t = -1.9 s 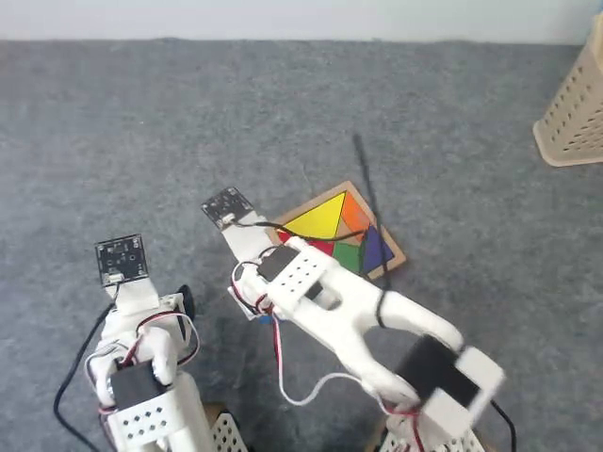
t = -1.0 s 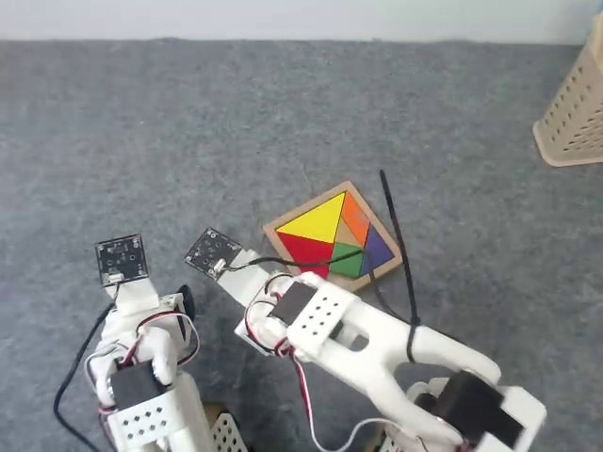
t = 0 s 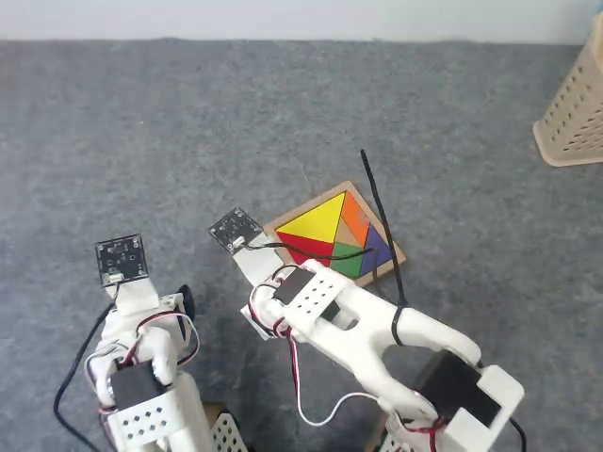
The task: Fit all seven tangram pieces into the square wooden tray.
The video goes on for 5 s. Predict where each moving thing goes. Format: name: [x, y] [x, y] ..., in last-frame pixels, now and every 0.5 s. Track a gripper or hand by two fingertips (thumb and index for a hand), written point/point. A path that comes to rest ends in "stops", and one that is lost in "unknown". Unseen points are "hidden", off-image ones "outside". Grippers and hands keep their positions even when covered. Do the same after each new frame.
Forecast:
right gripper: [270, 309]/[289, 295] [268, 309]/[287, 295] [266, 309]/[284, 295] [264, 310]/[282, 295] [268, 306]/[286, 291] [273, 302]/[291, 288] [277, 298]/[296, 284] [275, 301]/[295, 286] [275, 304]/[295, 287] [276, 308]/[296, 289] [278, 310]/[291, 294]

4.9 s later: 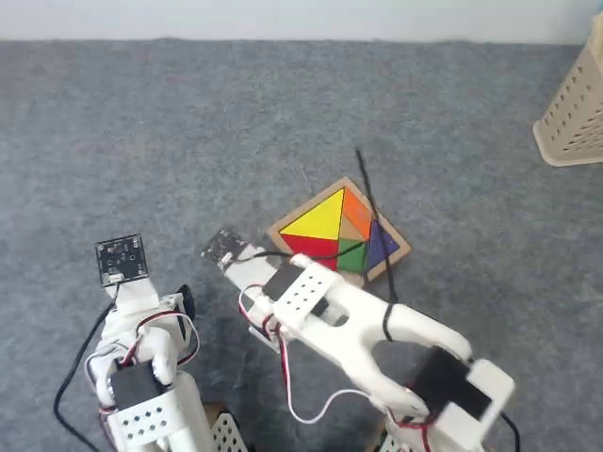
right gripper: [278, 312]/[291, 295] [277, 305]/[288, 292] [288, 294]/[296, 281] [321, 274]/[330, 261] [339, 261]/[355, 255] [334, 260]/[351, 261] [330, 259]/[353, 261] [332, 247]/[355, 242] [343, 253]/[364, 246] [354, 259]/[372, 250] [359, 266]/[374, 256]

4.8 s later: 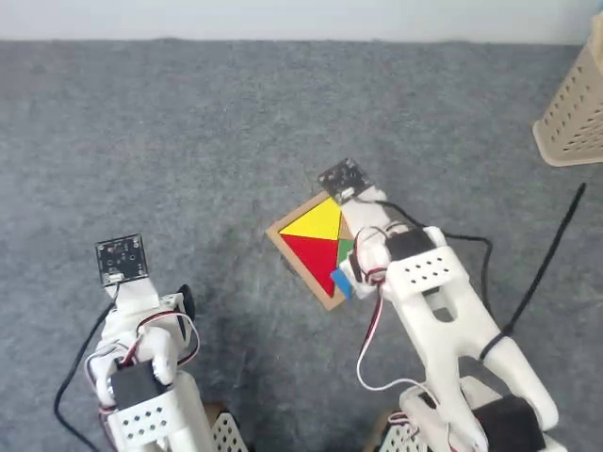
right gripper: [361, 263]/[377, 252] [356, 271]/[369, 262] [351, 280]/[362, 272] [354, 278]/[363, 272] [390, 235]/[399, 231] [392, 228]/[402, 225] [389, 235]/[398, 232] [386, 242]/[395, 238] [387, 245]/[397, 242] [389, 249]/[398, 247] [396, 252]/[405, 251]

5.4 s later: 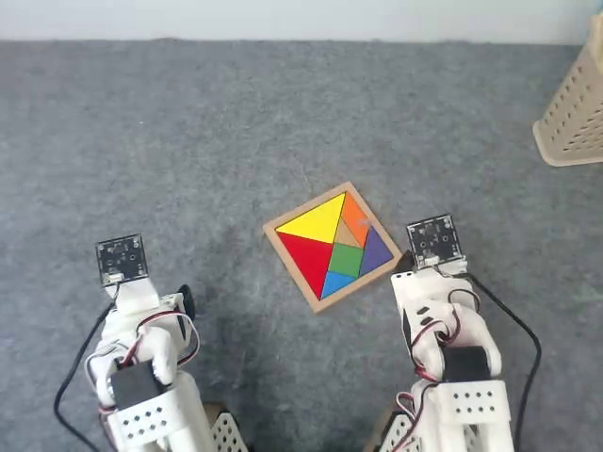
right gripper: [406, 253]/[415, 253] [405, 255]/[413, 255] [404, 255]/[413, 255] [404, 255]/[413, 255] [404, 255]/[413, 255] [404, 255]/[413, 255] [404, 257]/[412, 257] [403, 267]/[411, 266] [403, 282]/[412, 279] stops

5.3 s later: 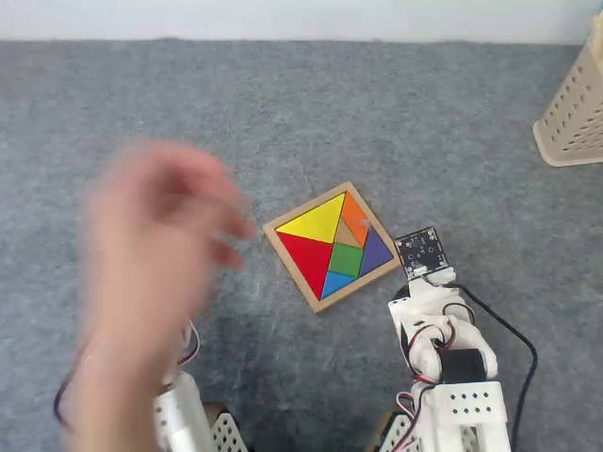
square wooden tray: [334, 246] [330, 271] [327, 296] [327, 310] [338, 309] [321, 291] [282, 259] [299, 252] [309, 250] [302, 251] [315, 251]
large yellow triangle: [318, 221] [320, 244] [322, 267] [324, 280] [333, 278] [315, 259] [272, 233] hidden hidden [360, 221] [360, 221]
large red triangle: [309, 258] [304, 277] [298, 296] [296, 309] [312, 311] [304, 290] [275, 251] [294, 243] hidden [388, 290] [388, 290]
orange parallelogram: [355, 219] [356, 249] [357, 280] [360, 296] [369, 291] [347, 273] [298, 255] hidden hidden [331, 253] [332, 253]
small tan triangle: [345, 235] [343, 264] [340, 292] [341, 308] [355, 304] [339, 285] [291, 262] hidden hidden [356, 262] [356, 262]
green square: [346, 260] [338, 288] [331, 316] [329, 332] [348, 328] [339, 308] [291, 283] hidden hidden [370, 309] [368, 320]
purple triangle: [375, 252] [369, 286] [363, 320] [362, 338] [378, 333] [361, 315] [313, 299] [318, 303] hidden [317, 298] [333, 297]
small blue triangle: [334, 283] [323, 308] [311, 333] [308, 349] [331, 350] [328, 329] [285, 300] hidden hidden [368, 363] [371, 374]
hand on the left: [236, 211]/[245, 202] [258, 257]/[257, 244] [280, 304]/[269, 285] [297, 337]/[276, 319] [313, 343]/[289, 333] [302, 315]/[285, 312] [284, 274]/[265, 275] [323, 270]/[299, 266] [340, 273]/[312, 271] [323, 271]/[300, 273] [335, 277]/[310, 278]

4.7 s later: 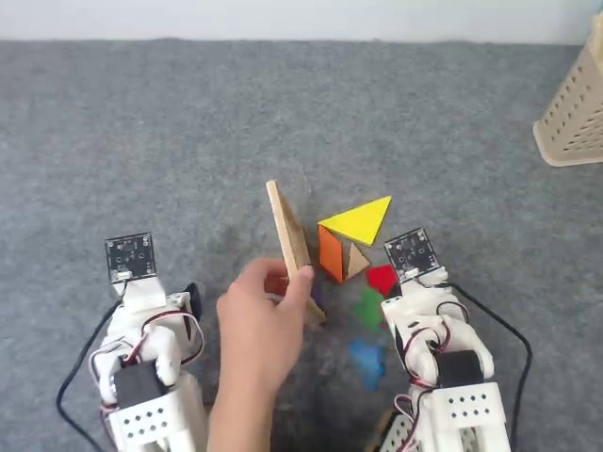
square wooden tray: [296, 252] [327, 250] [279, 266] [333, 365] [326, 345] [309, 263] [305, 264] [304, 286] [300, 298] [295, 303] [295, 303]
large red triangle: [388, 290] [388, 290] [388, 290] [388, 290] [388, 290] [388, 290] [393, 291] [399, 292] stops
orange parallelogram: [331, 253] [333, 253] [333, 253] [333, 253] [333, 253] hidden hidden [371, 250] stops
green square: [370, 309] [367, 327] [367, 327] hidden hidden [352, 293] [361, 301] [372, 312] [376, 316] stops
purple triangle: [317, 298] [344, 297] [344, 297] [344, 297] [344, 295] [338, 280] [350, 280] [365, 284] [371, 285] stops
small blue triangle: [368, 363] [372, 382] [372, 382] hidden hidden [360, 317] [367, 326] [376, 337] [380, 341] stops
hand on the left: [308, 269]/[289, 270] [352, 282]/[324, 283] [267, 296]/[241, 268] [288, 335]/[297, 318] [285, 327]/[285, 307] [260, 278]/[260, 257] [260, 293]/[252, 267] [265, 324]/[250, 291] [220, 341]/[201, 299] [139, 350]/[121, 294] outside

